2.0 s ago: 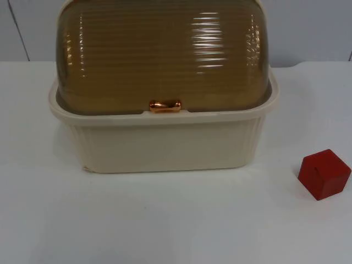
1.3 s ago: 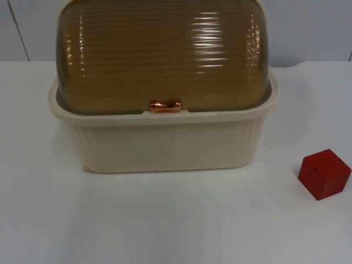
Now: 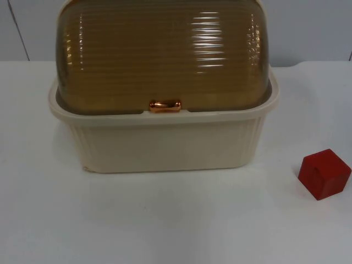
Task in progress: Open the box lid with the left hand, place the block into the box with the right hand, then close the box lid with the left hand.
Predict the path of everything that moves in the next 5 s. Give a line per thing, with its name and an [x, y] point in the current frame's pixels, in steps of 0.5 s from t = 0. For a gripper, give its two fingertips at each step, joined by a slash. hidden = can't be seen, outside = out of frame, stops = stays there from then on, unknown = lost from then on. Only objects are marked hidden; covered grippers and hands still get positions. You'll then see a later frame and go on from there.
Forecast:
amber translucent box lid: [163, 52] [163, 52] [163, 52] [163, 52] [163, 52] [163, 52] [163, 48] [163, 32] [163, 21] [162, 16] [162, 11]
robot's left gripper: outside outside [81, 132]/[81, 132] [133, 116]/[133, 116] [164, 143]/[164, 143] [176, 137]/[176, 137] [166, 121]/[166, 121] [168, 109]/[168, 109] [177, 66]/[177, 66] [164, 33]/[164, 33] outside

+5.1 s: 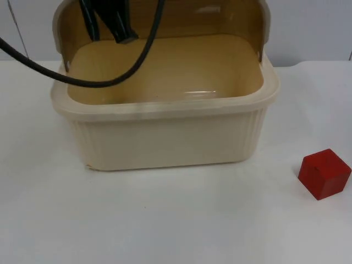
robot's right gripper: outside outside outside outside outside outside outside outside [316, 124]/outside [317, 149]/outside [309, 179]/outside

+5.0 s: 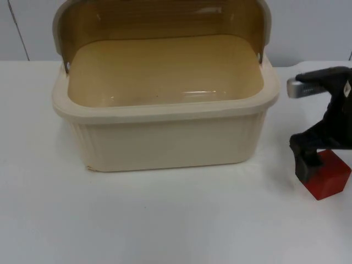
red cube block: [325, 174] [327, 173] [329, 107] [277, 65] [202, 69] [193, 76] [183, 82] [182, 85] [184, 88] [183, 86] [157, 112]
robot's right gripper: [309, 179]/outside [315, 179]/[340, 172] [318, 106]/[345, 100] [260, 66]/[288, 58] [188, 70]/[213, 62] [170, 76]/[194, 67] [166, 88]/[189, 78] [167, 93]/[189, 84] [169, 94]/[191, 84] [168, 92]/[190, 82] [164, 92]/[193, 80]

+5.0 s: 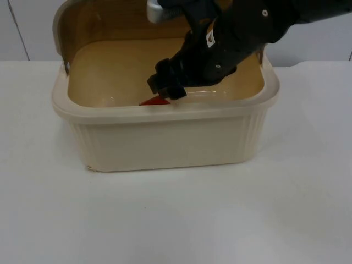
robot's right gripper: [164, 92]/[193, 80] [170, 65]/[203, 53] [194, 19]/[234, 4] outside outside outside outside stops

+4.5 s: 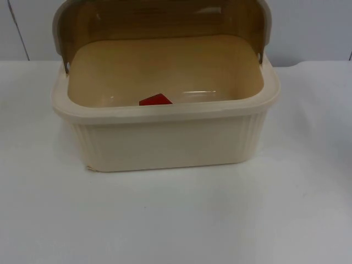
amber translucent box lid: [162, 9] [162, 9] [162, 9] [162, 9] [162, 11] [163, 14] [164, 23] [165, 38] [166, 47] stops
robot's left gripper: outside outside outside outside [165, 3]/[165, 3] [177, 21]/[177, 21] [177, 39]/[177, 39] [178, 81]/[178, 81] [180, 93]/[180, 93] outside outside

